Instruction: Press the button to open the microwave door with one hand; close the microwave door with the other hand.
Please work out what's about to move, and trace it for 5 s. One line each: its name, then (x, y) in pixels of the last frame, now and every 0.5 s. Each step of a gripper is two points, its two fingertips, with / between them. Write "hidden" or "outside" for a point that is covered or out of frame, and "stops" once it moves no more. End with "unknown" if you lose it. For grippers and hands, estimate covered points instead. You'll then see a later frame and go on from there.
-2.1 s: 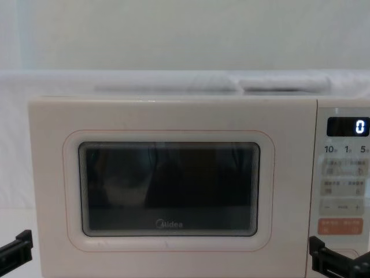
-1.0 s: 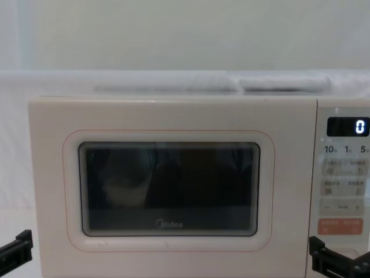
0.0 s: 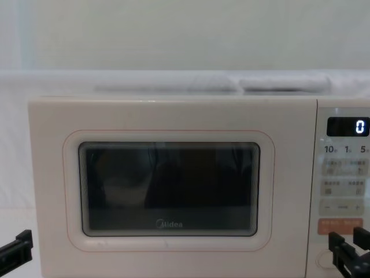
right gripper: (332, 239)/(357, 235) (343, 239)/(352, 237) (351, 245)/(357, 243) (347, 253)/(354, 252) (336, 259)/(342, 258) (337, 261)/(343, 260) (338, 262)/(344, 261) (338, 261)/(344, 260) (337, 259)/(343, 258) (335, 257)/(341, 257) (333, 256)/(340, 255)

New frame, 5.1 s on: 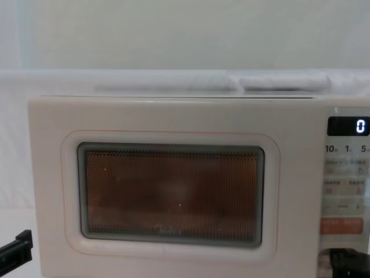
cream microwave door with window: (177, 191) (118, 194) (59, 198) (25, 199) stops
right gripper: (333, 255)/(339, 255) (339, 257)/(345, 257) (345, 259)/(351, 258) (354, 260)/(361, 259) (366, 256)/(369, 255) (369, 254)/(369, 252) (369, 258)/(369, 257) (368, 262)/(369, 261) stops

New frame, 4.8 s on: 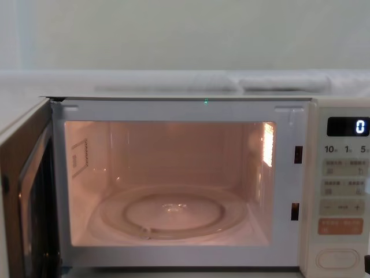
cream microwave door with window: (27, 198) (27, 198) (27, 198) (27, 198) (27, 198) (27, 198) (27, 198) (70, 203) (113, 208) (153, 210) (177, 203)
left gripper: outside outside outside outside outside outside outside outside outside (94, 144)/(89, 140) (137, 147)/(133, 143)

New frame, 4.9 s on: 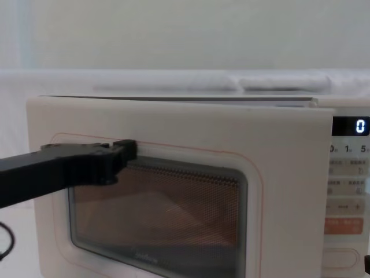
cream microwave door with window: (177, 204) (178, 198) (178, 193) (176, 190) (175, 189) (174, 188) (172, 188) stops
left gripper: (134, 149)/(130, 146) (149, 135)/(145, 132) (162, 127)/(158, 125) (173, 126)/(169, 123) (178, 125)/(173, 122) (178, 125)/(173, 122) (177, 127)/(172, 124) (172, 125)/(168, 123) (163, 116)/(159, 113) (126, 126)/(121, 123) (86, 163)/(54, 158)

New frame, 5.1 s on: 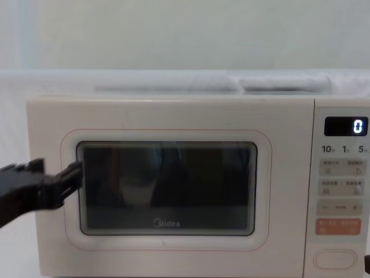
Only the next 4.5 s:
left gripper: (79, 171)/(39, 166) (63, 210)/(3, 208) (61, 238)/(0, 237) (62, 235)/(0, 234) stops

